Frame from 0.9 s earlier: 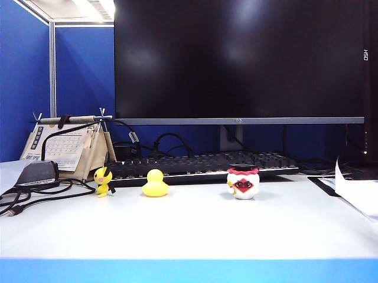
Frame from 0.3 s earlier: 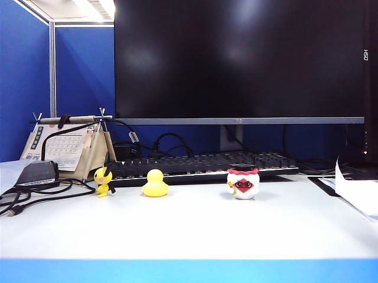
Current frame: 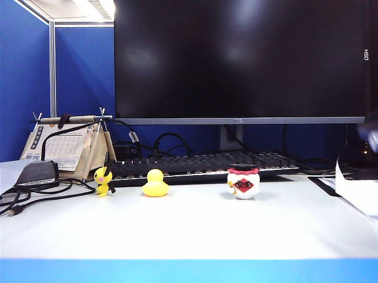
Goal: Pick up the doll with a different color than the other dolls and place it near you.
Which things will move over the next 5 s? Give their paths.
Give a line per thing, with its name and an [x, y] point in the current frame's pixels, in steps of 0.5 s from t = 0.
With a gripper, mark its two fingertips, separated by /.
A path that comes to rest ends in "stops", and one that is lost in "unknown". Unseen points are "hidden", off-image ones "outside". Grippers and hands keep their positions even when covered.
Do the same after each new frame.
white and red doll with black cap: [243, 182] [243, 182] [243, 182] [243, 182] [242, 181] [243, 180] [243, 179] [243, 179] [244, 179] [240, 178] [206, 165]
robot's right gripper: [363, 128]/[373, 138] [318, 75]/[340, 102] [243, 143]/[275, 160] [222, 190]/[261, 207] [209, 186]/[246, 201] [229, 187]/[267, 197] [220, 180]/[257, 190] [221, 183]/[256, 193] [229, 186]/[250, 192] [225, 184]/[246, 191] [220, 161]/[240, 169]

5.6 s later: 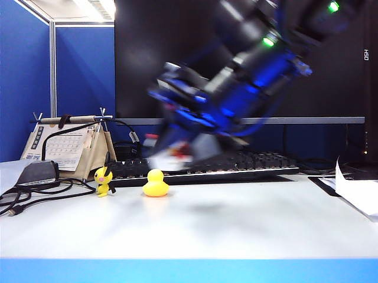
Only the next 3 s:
white and red doll with black cap: [168, 150] [141, 176] [156, 199] [161, 209] stops
robot's right gripper: [152, 156]/[176, 164] [121, 185]/[150, 191] [137, 210]/[166, 215] [137, 218]/[175, 224] [126, 193]/[177, 204] [204, 92]/[212, 95] [327, 144]/[341, 148]

